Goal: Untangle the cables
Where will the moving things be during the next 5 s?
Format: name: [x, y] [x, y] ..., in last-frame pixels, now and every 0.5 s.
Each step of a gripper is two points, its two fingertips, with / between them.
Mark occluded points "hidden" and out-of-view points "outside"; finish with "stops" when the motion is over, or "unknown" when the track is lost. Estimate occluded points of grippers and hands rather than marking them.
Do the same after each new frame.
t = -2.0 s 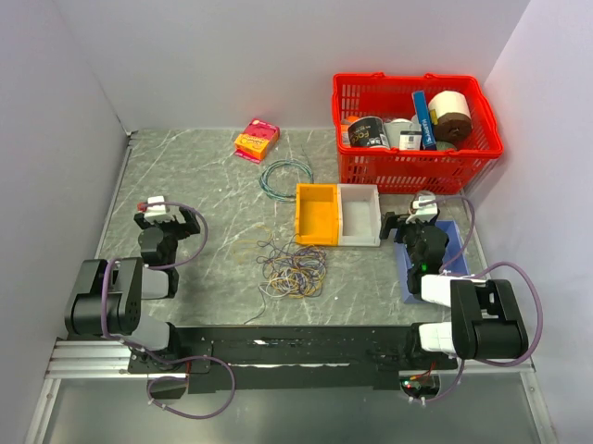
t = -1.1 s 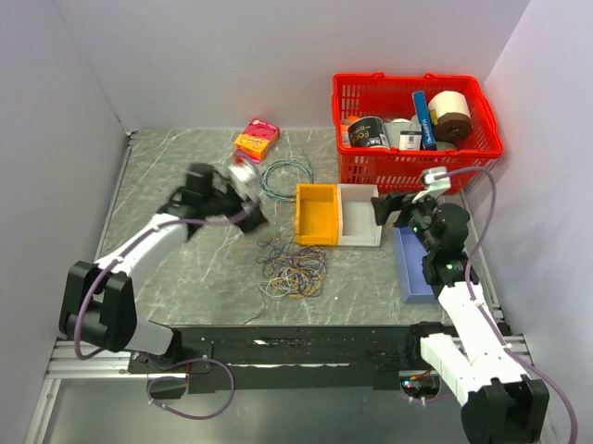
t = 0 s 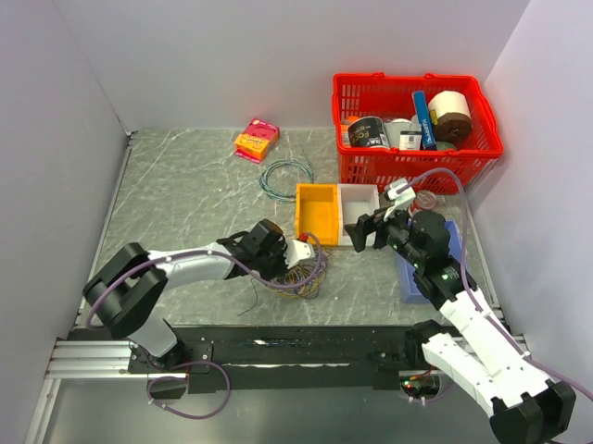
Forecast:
tangled bundle of thin cables: [293, 275] [273, 233] [257, 217] [253, 224] [254, 240] [256, 249] [258, 269] [260, 273] [266, 268] [274, 266] [270, 262]
thin dark purple cable: [293, 270] [275, 228] [261, 213] [258, 218] [261, 232] [263, 240] [272, 246] [288, 223] [297, 203] [298, 205] [288, 216]
thin yellow cable: [291, 276] [276, 234] [260, 219] [255, 226] [255, 241] [258, 250] [259, 270] [258, 274] [266, 269] [276, 266] [273, 262]
robot's left gripper: [284, 273]/[284, 273] [271, 218]/[271, 218] [252, 182]/[252, 182] [252, 210]/[252, 210] [253, 216]/[253, 216] [255, 220]/[255, 220] [246, 243]/[249, 252] [263, 212]/[272, 241] [293, 213]/[294, 242] [314, 208]/[316, 220] [302, 189]/[302, 189]
robot's right gripper: [345, 225]/[373, 211] [336, 224]/[359, 205] [327, 229]/[345, 206] [307, 222]/[317, 191] [267, 209]/[273, 186] [270, 198]/[270, 198] [300, 182]/[300, 182] [329, 120]/[329, 120] [337, 83]/[337, 83] [328, 90]/[328, 90] [328, 144]/[345, 130]

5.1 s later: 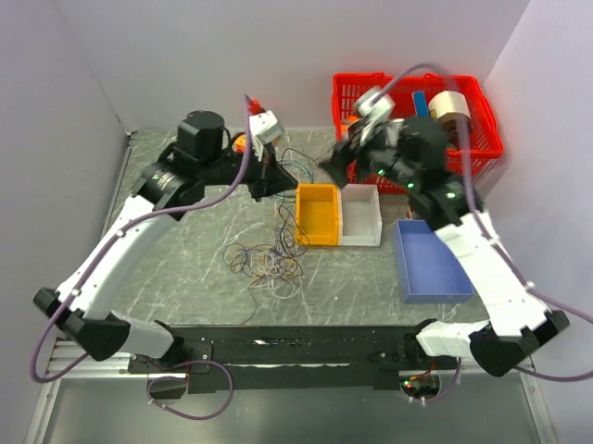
tangled bundle of thin cables: [270, 261] [268, 259] [268, 259] [243, 239] [212, 265] [220, 265] [221, 265] [221, 267] [224, 268] stops
thin dark purple cable: [286, 217] [281, 215] [278, 213] [205, 143] [190, 151] [218, 159] [221, 157] [184, 144] [152, 136] [189, 141] [217, 150]
thin yellow cable: [272, 262] [270, 261] [270, 261] [241, 237] [213, 260] [223, 259] [224, 258] [230, 259] [243, 261] stops
robot's left gripper: [298, 184]/[298, 184] [290, 178]/[290, 178] [283, 170]/[283, 170] [189, 67]/[189, 67] [186, 58]/[186, 58] [224, 77]/[224, 77] [229, 76]/[229, 76] [144, 22]/[144, 22] [71, 1]/[71, 1] [133, 20]/[133, 20] [207, 50]/[207, 50]
robot's right gripper: [317, 164]/[343, 144] [291, 229]/[303, 198] [279, 216]/[279, 216] [281, 250]/[281, 250] [278, 266]/[287, 255] [244, 233]/[257, 203] [222, 212]/[227, 208] [245, 245]/[245, 245] [274, 273]/[274, 273] [272, 274]/[290, 257] [248, 226]/[263, 197]

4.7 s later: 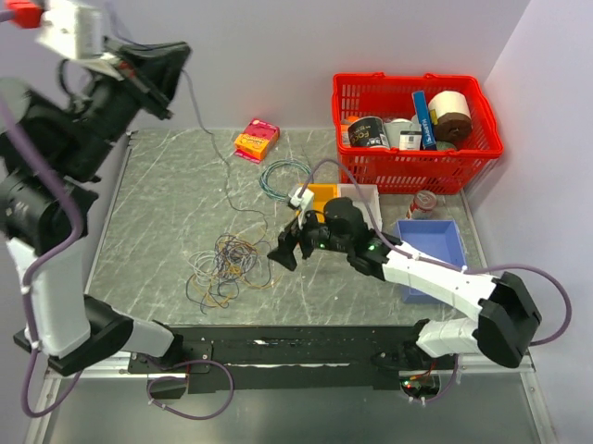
thin dark purple cable: [212, 148] [222, 151] [240, 172] [267, 193] [280, 205] [336, 207] [419, 205] [461, 191] [485, 171] [485, 170] [506, 147]
thin yellow cable: [247, 262] [246, 262] [247, 261] [254, 262] [261, 265] stops
robot's left gripper: [188, 44]/[188, 44] [199, 50]/[199, 50] [205, 76]/[205, 76] [233, 124]/[233, 124] [260, 157]/[260, 157] [295, 178]/[297, 180] [299, 169]/[319, 190] [273, 174]/[296, 197] [260, 184]/[283, 206] [259, 182]/[282, 204] [256, 182]/[279, 204]
robot's right gripper: [267, 254]/[283, 229] [241, 223]/[255, 197] [260, 197]/[260, 197] [302, 134]/[302, 134] [313, 184]/[313, 184] [370, 171]/[370, 171] [496, 132]/[496, 132] [540, 65]/[540, 65] [564, 55]/[564, 55] [570, 64]/[570, 64] outside

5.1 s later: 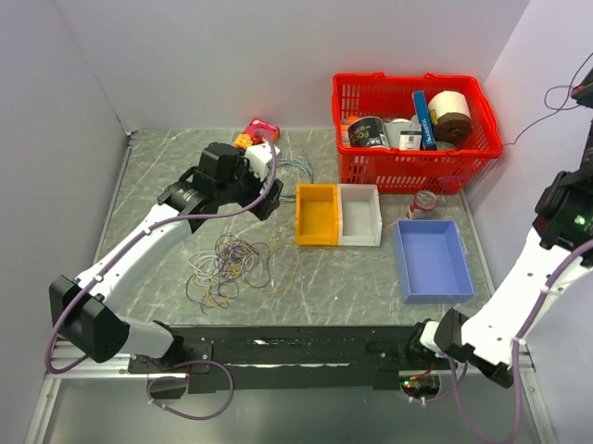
thin dark purple cable: [510, 142] [512, 191] [503, 216] [509, 204] [486, 172] [463, 219] [442, 242] [431, 247] stops
robot's left gripper: [256, 182]/[279, 203] [256, 181]/[279, 203] [255, 183]/[278, 204] [254, 182]/[277, 203] [253, 181]/[277, 202] [251, 180]/[275, 201] [242, 192]/[266, 213] [237, 192]/[261, 214] [236, 193]/[260, 215] [227, 201]/[250, 223] [207, 231]/[227, 252]
robot's right gripper: outside outside [541, 118]/[541, 118] [555, 91]/[555, 91] [549, 87]/[549, 87] [497, 145]/[497, 145] [452, 202]/[452, 202] [414, 223]/[414, 223] [419, 226]/[435, 240] [405, 201]/[435, 213] [328, 215]/[351, 200]

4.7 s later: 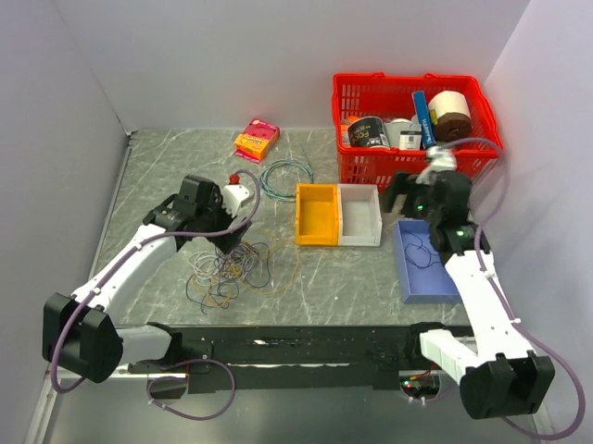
thin yellow cable: [261, 265] [261, 265] [261, 265] [261, 265] [267, 247] [302, 179] [340, 143] [362, 118] [316, 107] [326, 105] [324, 114]
robot's left gripper: [217, 220]/[238, 242] [209, 249]/[226, 267] [223, 252]/[225, 254] [224, 253]/[226, 254] [219, 252]/[220, 253] [215, 253]/[216, 254] [212, 250]/[213, 251] stops
robot's right gripper: [380, 194]/[411, 196] [293, 234]/[309, 216] [287, 247]/[306, 240] [292, 261]/[299, 260] [289, 224]/[289, 224] [330, 125]/[330, 125] [393, 23]/[393, 23] outside [336, 55]/[336, 55] [345, 55]/[345, 55] [346, 66]/[346, 66]

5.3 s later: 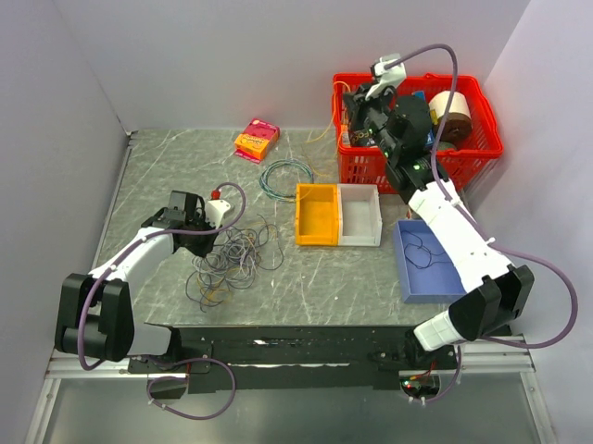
thin yellow cable: [324, 143] [355, 134] [352, 140] [322, 163] [318, 195] [316, 216] [324, 242] stops
robot's right gripper: [345, 94]/[345, 94] [379, 87]/[379, 87] [371, 93]/[371, 93] [330, 136]/[330, 136] [315, 181]/[315, 181] [311, 202]/[319, 201] [309, 191]/[332, 184] [341, 240]/[364, 238] [348, 250]/[365, 253] [357, 250]/[357, 250] [344, 234]/[344, 234]

